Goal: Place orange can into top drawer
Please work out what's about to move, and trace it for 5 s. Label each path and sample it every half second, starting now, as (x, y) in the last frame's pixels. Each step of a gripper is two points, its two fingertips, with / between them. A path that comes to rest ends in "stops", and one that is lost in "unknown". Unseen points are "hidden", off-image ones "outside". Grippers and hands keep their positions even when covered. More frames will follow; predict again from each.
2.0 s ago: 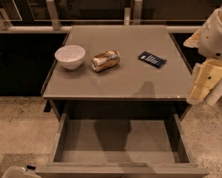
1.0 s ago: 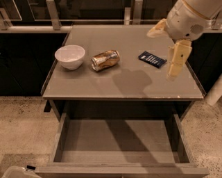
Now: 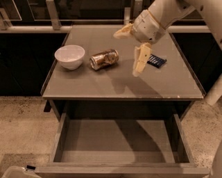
robot gripper: (114, 36)/(136, 75) (100, 43)/(118, 79) (103, 40)/(120, 77) (108, 38)/(123, 74) (109, 39)/(122, 74) (107, 42)/(119, 74) (104, 44)/(116, 76) (104, 51)/(114, 75) (105, 55)/(112, 74) stops

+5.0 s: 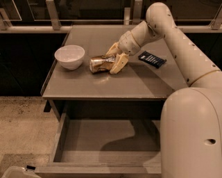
orange can: (104, 64) (105, 61) (107, 56) (115, 59) (123, 69) (123, 73) (125, 81) (130, 96) (134, 111) (133, 120) (131, 125)
robot gripper: (105, 56)/(111, 73) (107, 53)/(112, 69) (110, 48)/(114, 64) (119, 50)/(123, 69) (127, 58)/(134, 80) (127, 62)/(133, 84) (131, 68)/(135, 94) (137, 84)/(137, 111) (140, 100)/(138, 127) (140, 111)/(136, 135) (138, 117)/(134, 140)

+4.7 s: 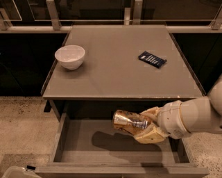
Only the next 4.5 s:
orange can: (133, 123) (131, 127) (129, 130) (128, 133) (128, 137) (128, 139) (128, 139) (128, 139) (131, 142) (134, 145)
robot gripper: (139, 115)/(135, 138) (138, 119)/(133, 141) (136, 123)/(131, 143) (135, 126)/(130, 146) (136, 130)/(130, 149) (136, 132)/(131, 151) (136, 133)/(131, 151) (136, 133)/(131, 151) (140, 128)/(131, 156) (144, 123)/(131, 161)

